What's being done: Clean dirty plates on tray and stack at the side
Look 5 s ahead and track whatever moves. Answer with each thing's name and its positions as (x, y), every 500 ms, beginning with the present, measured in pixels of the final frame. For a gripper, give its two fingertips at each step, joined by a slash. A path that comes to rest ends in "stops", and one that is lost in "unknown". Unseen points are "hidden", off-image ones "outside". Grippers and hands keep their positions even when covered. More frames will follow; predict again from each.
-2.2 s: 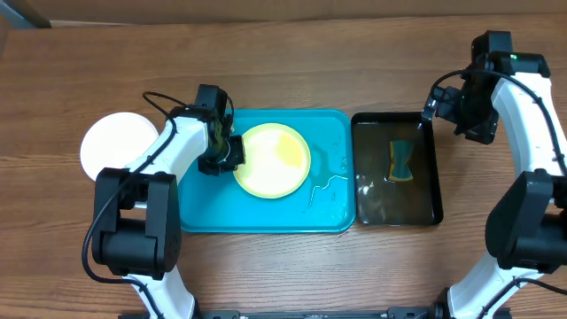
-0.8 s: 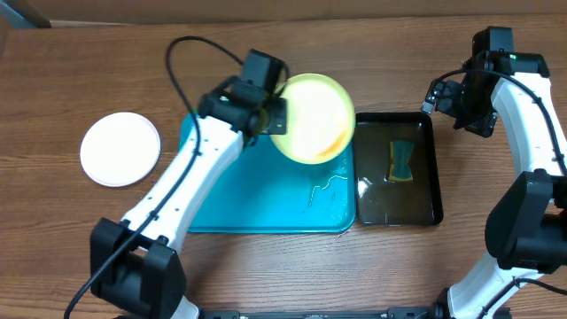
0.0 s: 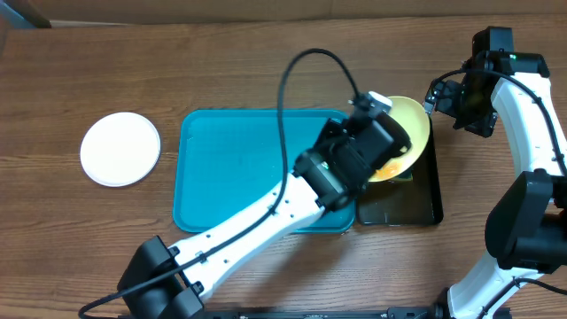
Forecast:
yellow plate: (391, 139) (392, 134) (397, 130) (397, 132) (393, 136) (387, 141) (316, 127) (207, 125) (119, 145) (115, 152) (120, 149)
robot's left gripper: (346, 123)/(346, 123) (356, 119)/(356, 119) (372, 114)/(372, 114) (378, 116)/(378, 116) (371, 121)/(371, 121) (367, 124)/(367, 124) (296, 113)/(296, 113) (152, 135)/(152, 135) (72, 171)/(72, 171) (75, 176)/(79, 171) (92, 170)/(110, 146)

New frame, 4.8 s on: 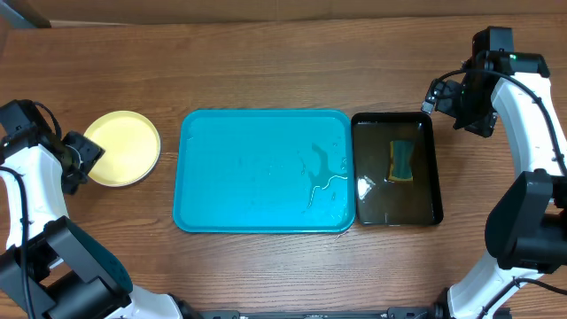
robot's left gripper: (78, 175)/(95, 153) (124, 154)/(155, 128) (156, 144)/(191, 124) stops
robot's right gripper: (426, 110)/(465, 129) (426, 110)/(465, 129) (426, 110)/(465, 129) (414, 107)/(455, 124) (408, 113)/(463, 114) (496, 213)/(562, 209) (535, 234)/outside (475, 173)/(528, 165) (442, 170)/(485, 166) (420, 178)/(461, 180) (415, 181)/(462, 178)

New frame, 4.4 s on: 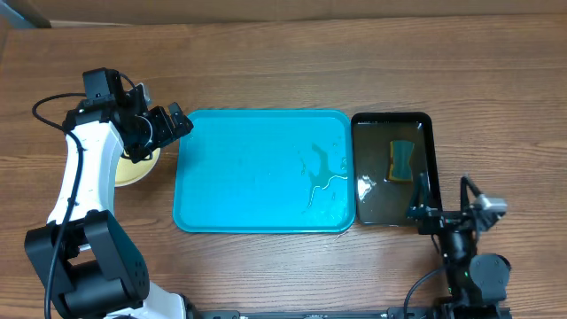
robot's left gripper: (156, 144)/(191, 124) (156, 144)/(191, 124) (156, 144)/(191, 124) (156, 144)/(190, 124) (154, 137)/(190, 118) (172, 122)/(225, 126) (162, 198)/(216, 206) (141, 177)/(202, 193) (162, 172)/(213, 182) (170, 187)/(215, 188) (164, 187)/(211, 188)

